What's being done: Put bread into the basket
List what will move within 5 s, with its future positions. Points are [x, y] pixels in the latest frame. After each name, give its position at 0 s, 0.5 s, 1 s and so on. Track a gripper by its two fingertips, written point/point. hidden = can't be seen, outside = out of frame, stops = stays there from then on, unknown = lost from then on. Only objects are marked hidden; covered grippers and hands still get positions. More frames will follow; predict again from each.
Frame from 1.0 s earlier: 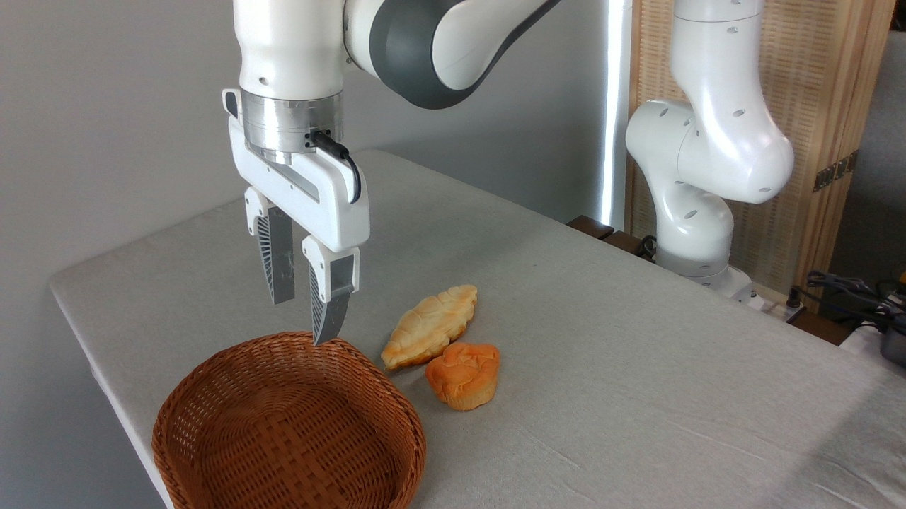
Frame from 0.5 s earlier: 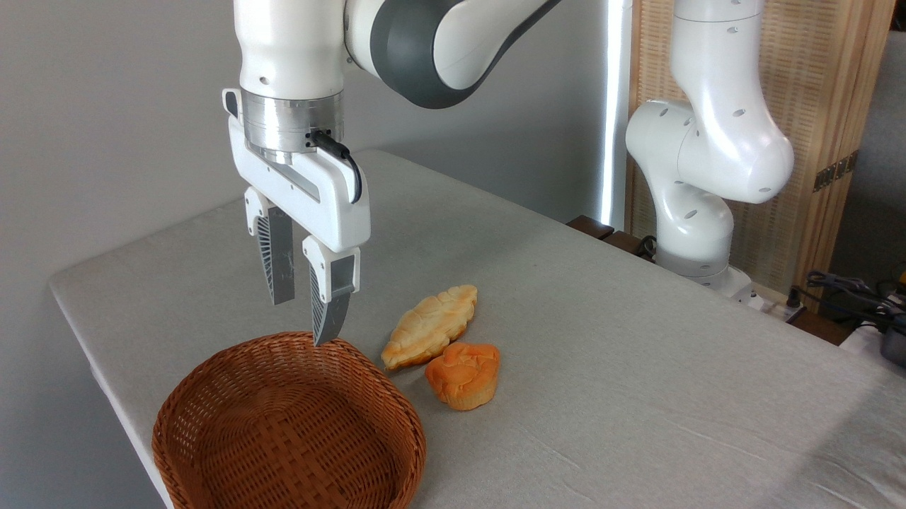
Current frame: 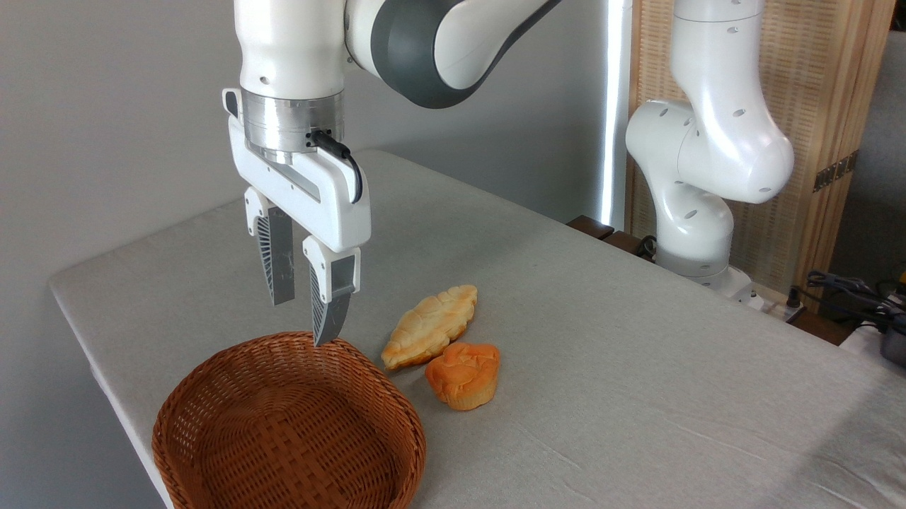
robot gripper: [283, 301]/[324, 342] [282, 301]/[324, 342] [282, 301]/[323, 342] [287, 301]/[331, 342] [346, 308]/[393, 347] [416, 323]/[464, 361] [436, 334]/[482, 374] [444, 343]/[488, 384] [442, 351]/[484, 395] [442, 358]/[478, 396] [430, 352]/[460, 384]

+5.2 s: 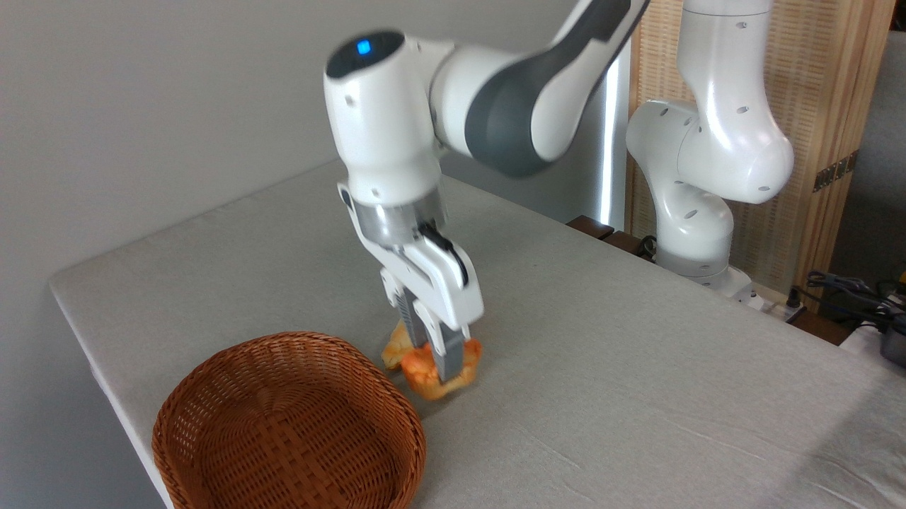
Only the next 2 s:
orange bread roll: [440, 366] [353, 307] [272, 328] [251, 352] [260, 392]
robot gripper: [422, 346]/[450, 378] [337, 291]/[360, 320] [258, 310]/[282, 344] [234, 325]/[262, 368] [225, 324]/[259, 369]

